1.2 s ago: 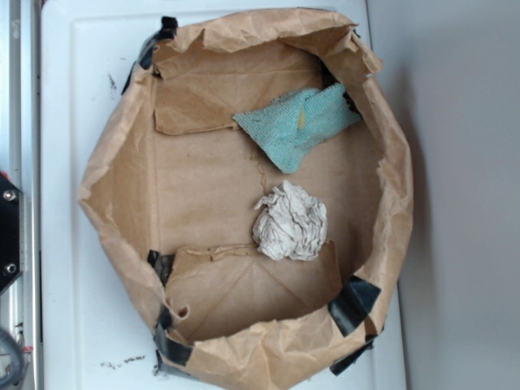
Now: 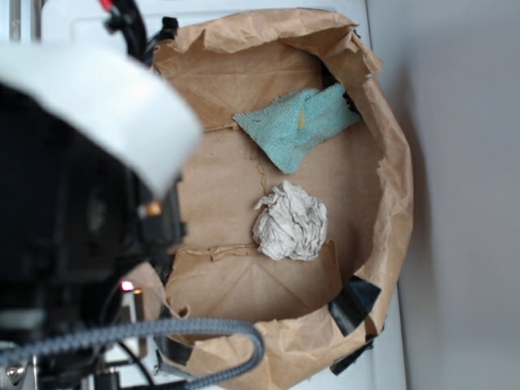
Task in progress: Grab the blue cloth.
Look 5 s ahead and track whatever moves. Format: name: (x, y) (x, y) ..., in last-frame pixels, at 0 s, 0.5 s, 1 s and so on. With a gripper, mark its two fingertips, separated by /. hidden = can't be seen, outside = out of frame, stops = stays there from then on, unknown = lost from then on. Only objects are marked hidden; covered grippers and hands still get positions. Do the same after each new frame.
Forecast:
blue cloth: (296, 126) (296, 126) (296, 126) (296, 126) (296, 126) (296, 126) (296, 126) (296, 128) (294, 131) (295, 137) (299, 141)
black robot gripper: (130, 297)/(130, 183) (212, 228)/(212, 132) (291, 165)/(284, 85) (301, 162)/(282, 91) (303, 165)/(276, 97) (313, 159)/(284, 100) (304, 155)/(284, 108) (300, 161)/(284, 114) (293, 167)/(283, 128) (294, 165)/(286, 138) (302, 158)/(294, 138)

